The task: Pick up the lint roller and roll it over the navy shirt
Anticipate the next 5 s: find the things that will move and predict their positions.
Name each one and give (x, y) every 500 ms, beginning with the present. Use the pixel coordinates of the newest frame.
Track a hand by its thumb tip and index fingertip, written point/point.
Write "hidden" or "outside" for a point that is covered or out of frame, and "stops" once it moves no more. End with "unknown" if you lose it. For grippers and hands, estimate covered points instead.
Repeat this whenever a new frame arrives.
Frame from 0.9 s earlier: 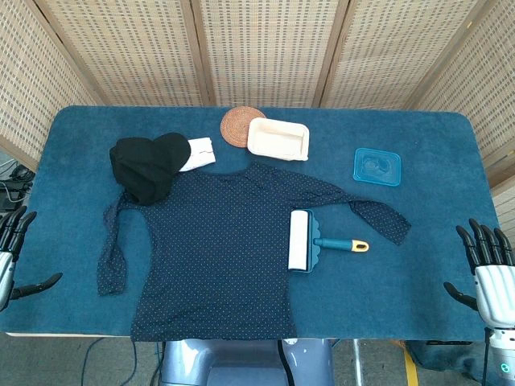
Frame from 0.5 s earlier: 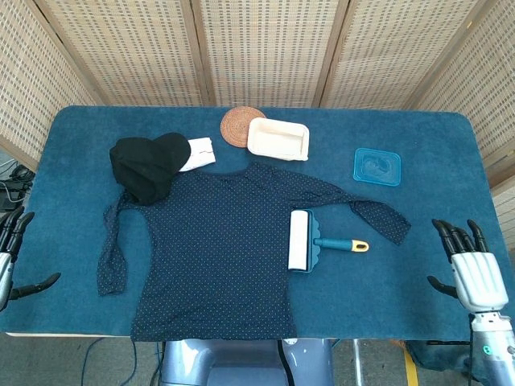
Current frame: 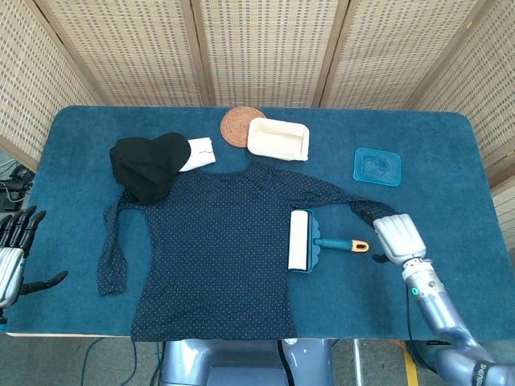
teal lint roller: (314, 241) (314, 241) (314, 241) (314, 241) (308, 240) (276, 234) (253, 247) (277, 233) (286, 228) (247, 253) (243, 259)
left robot hand: (68, 272)/(45, 211) (66, 271)/(43, 210) (66, 270)/(43, 210) (65, 270)/(41, 209) (65, 269)/(41, 208) (63, 265)/(38, 204) (62, 262)/(38, 203) stops
right robot hand: (373, 257)/(354, 211) (340, 256)/(332, 223) (334, 256)/(326, 227) (332, 253)/(325, 233) (326, 243)/(319, 228) (287, 234)/(281, 222) (258, 243)/(251, 234) (279, 232)/(273, 222) (286, 228)/(280, 218) (249, 253)/(242, 244) (245, 259)/(238, 250)

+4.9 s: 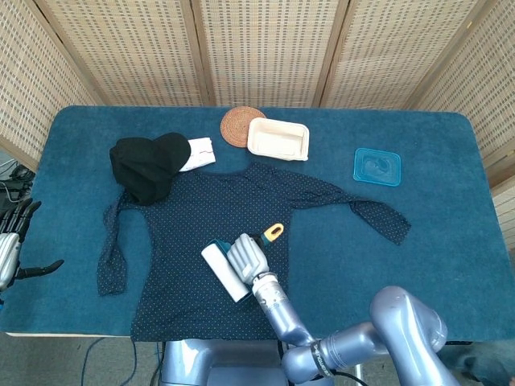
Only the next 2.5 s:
teal lint roller: (237, 262) (266, 245) (264, 246) (238, 262) (285, 233) (302, 225)
right robot hand: (239, 262)/(233, 253) (267, 245)/(261, 236) (265, 246)/(259, 237) (240, 263)/(233, 254) (286, 234)/(280, 224) (305, 224)/(299, 213)

